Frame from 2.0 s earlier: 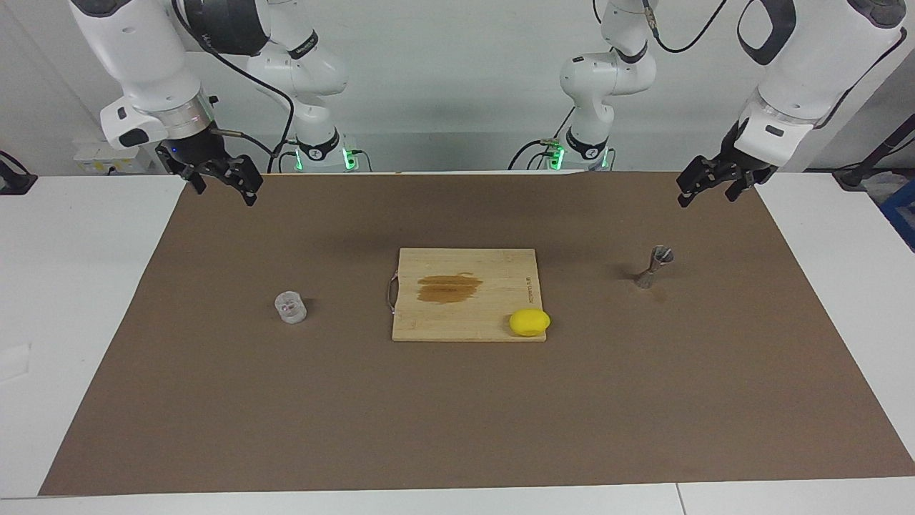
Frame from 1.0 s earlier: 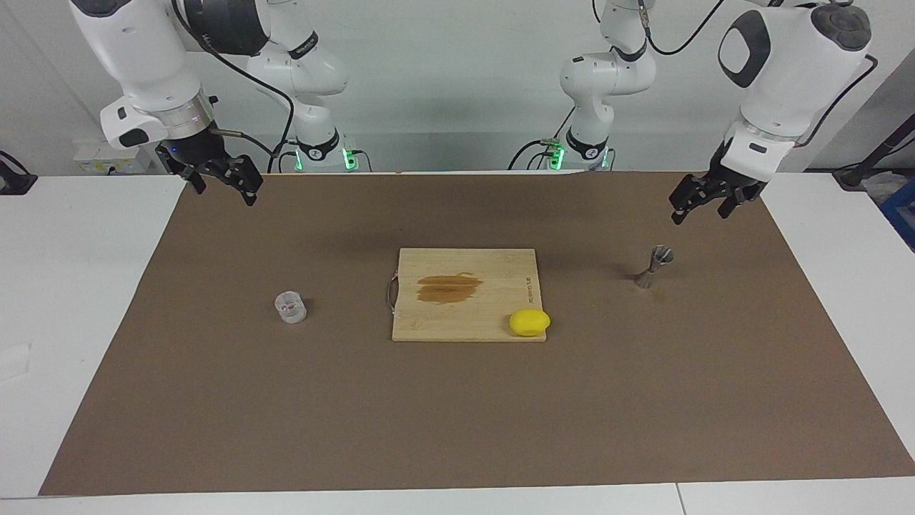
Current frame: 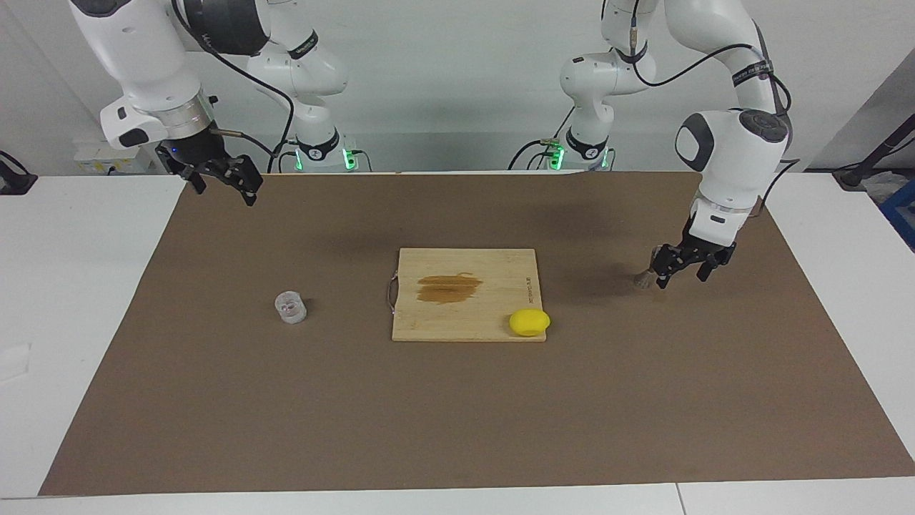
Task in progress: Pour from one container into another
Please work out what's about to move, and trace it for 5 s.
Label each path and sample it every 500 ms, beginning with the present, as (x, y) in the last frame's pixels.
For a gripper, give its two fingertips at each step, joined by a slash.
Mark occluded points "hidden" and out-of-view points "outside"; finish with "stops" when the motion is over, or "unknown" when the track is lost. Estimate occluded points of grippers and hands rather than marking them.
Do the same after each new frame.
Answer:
robot's left gripper: (663, 285)/(700, 279) (661, 284)/(699, 278) (668, 265)/(709, 259) (657, 253)/(689, 258) (685, 241)/(715, 263) (679, 230)/(698, 267) (680, 233)/(693, 271) (669, 244)/(682, 280) (654, 247)/(664, 282) (650, 244)/(659, 279) (648, 244)/(656, 279)

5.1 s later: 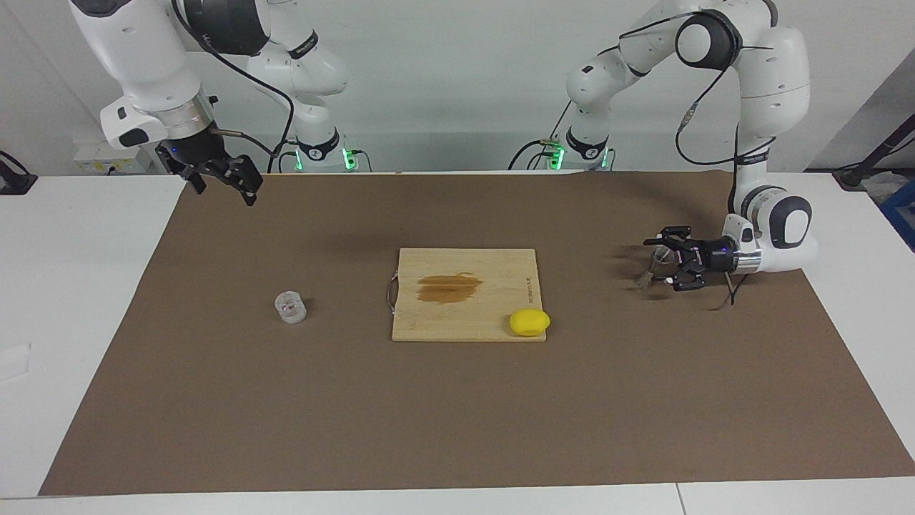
metal jigger: (655, 266) (655, 266) (654, 266) (651, 267) (640, 266) (606, 253) (542, 247) (494, 250) (468, 251) (462, 258) (460, 266)
robot's left gripper: (647, 244)/(655, 278) (643, 248)/(648, 273) (642, 255)/(645, 267) (637, 257)/(640, 269) (625, 256)/(627, 268) (601, 237)/(603, 250) (527, 234)/(528, 247) (460, 240)/(462, 254) (444, 247)/(447, 261) (435, 256)/(438, 268) (437, 262)/(441, 274)

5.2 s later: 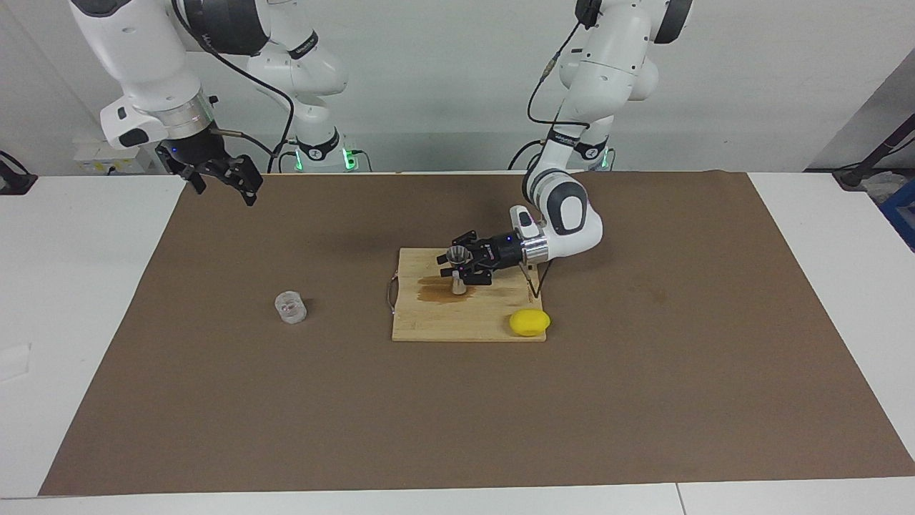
robot's left gripper: (438, 264)/(442, 276) (439, 265)/(443, 279) (441, 262)/(448, 285) (459, 265)/(472, 296) (485, 261)/(497, 291) (525, 256)/(534, 286) (597, 249)/(601, 277) (674, 240)/(670, 266) (705, 219)/(700, 251) (711, 195)/(718, 234) (714, 184)/(752, 219)
robot's right gripper: (203, 190)/(251, 201) (203, 190)/(251, 201) (203, 190)/(251, 201) (203, 190)/(251, 201) (203, 190)/(251, 201) (203, 190)/(250, 201) (201, 189)/(247, 200) (242, 201)/(284, 215) (248, 244)/(275, 267) (255, 280)/(264, 309) (275, 293)/(273, 327)

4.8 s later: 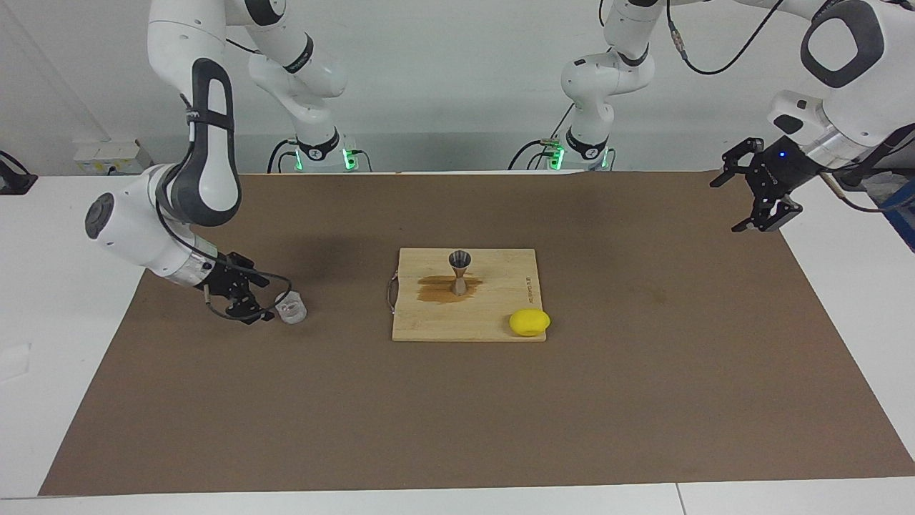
small clear glass: (290, 306) (290, 306) (290, 306) (293, 306) (348, 286) (404, 267) (438, 257) stops
robot's left gripper: (716, 186)/(740, 226) (714, 189)/(760, 212) (709, 197)/(758, 204) (715, 194)/(764, 197) (706, 191)/(754, 194) (728, 176)/(779, 176) (711, 187)/(763, 189) (710, 188)/(763, 190) (702, 189)/(753, 191) (693, 188)/(744, 192) (690, 200)/(741, 203)
robot's right gripper: (269, 288)/(272, 319) (283, 295)/(279, 329) (296, 297)/(293, 325) (300, 302)/(297, 321) (360, 279)/(358, 300) (413, 264)/(413, 284) (431, 258)/(433, 276) (432, 258)/(435, 276) (437, 256)/(442, 272) stops

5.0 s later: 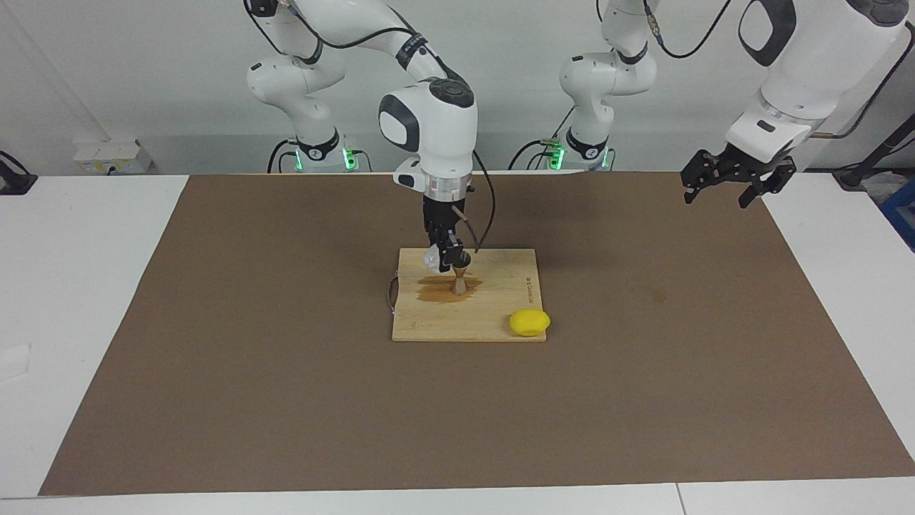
small clear glass: (439, 256) (438, 255) (437, 253) (440, 254) (435, 259) (404, 273) (355, 294) (303, 300) (296, 303) stops
robot's left gripper: (691, 200)/(741, 203) (676, 208)/(727, 210) stops
robot's right gripper: (435, 255)/(443, 270) (433, 255)/(443, 269) (433, 253)/(443, 268) (437, 251)/(444, 266) (430, 257)/(434, 275) (392, 277)/(391, 297) (347, 294)/(341, 314) (310, 296)/(305, 314) (304, 297)/(297, 320) (284, 285)/(271, 319) (269, 269)/(275, 298)

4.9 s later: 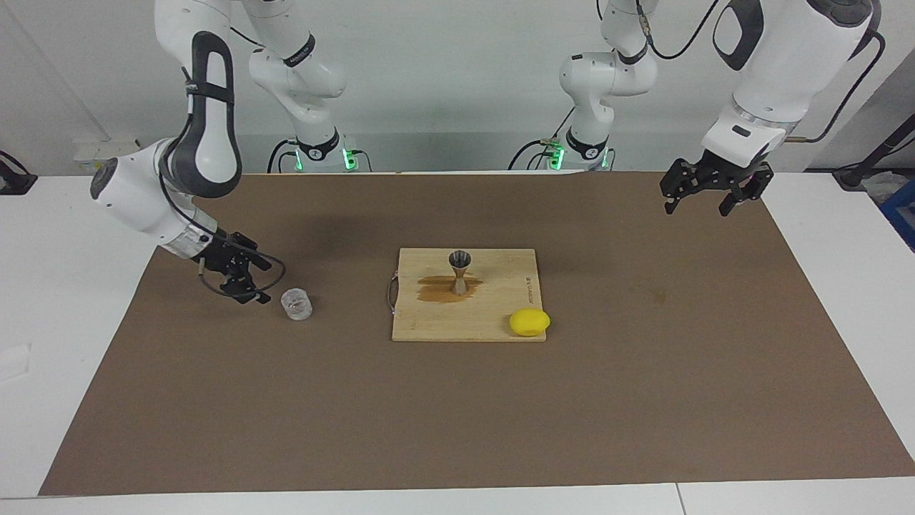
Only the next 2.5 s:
robot's right gripper: (268, 270)/(267, 300) (265, 271)/(293, 288) (245, 255)/(286, 267) (220, 211)/(265, 224) (217, 199)/(264, 211) (220, 201)/(268, 208)

